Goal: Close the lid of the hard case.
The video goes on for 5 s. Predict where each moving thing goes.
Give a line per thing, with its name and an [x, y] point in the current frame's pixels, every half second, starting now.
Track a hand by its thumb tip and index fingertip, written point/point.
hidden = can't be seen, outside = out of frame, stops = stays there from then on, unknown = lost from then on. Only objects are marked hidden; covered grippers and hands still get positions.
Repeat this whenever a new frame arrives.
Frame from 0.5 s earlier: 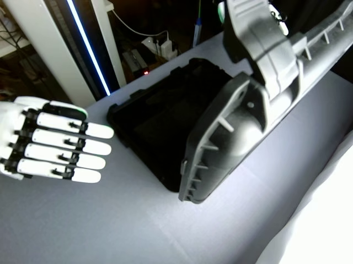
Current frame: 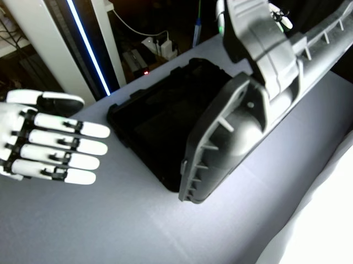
black hard case lid: [263, 103] [263, 103] [263, 103] [262, 103] [259, 100] [254, 95] [220, 84] [200, 88] [187, 96] [187, 101] [188, 109]
left robot hand: [83, 103]/[109, 132] [103, 117]/[135, 160] [122, 130]/[162, 187] [140, 135]/[188, 201] [163, 137]/[220, 200] [184, 137]/[248, 197] [142, 103]/[227, 129] [125, 96]/[196, 114] [120, 105]/[176, 128] [114, 107]/[166, 132] [106, 108]/[152, 136]
right robot hand: [222, 34]/[291, 28] [233, 38]/[300, 41] [244, 43]/[308, 54] [259, 49]/[324, 65] [267, 51]/[330, 65] [274, 53]/[335, 65] [276, 40]/[327, 53] [256, 34]/[305, 48] [234, 34]/[281, 54] [227, 34]/[273, 51] [224, 33]/[275, 41]

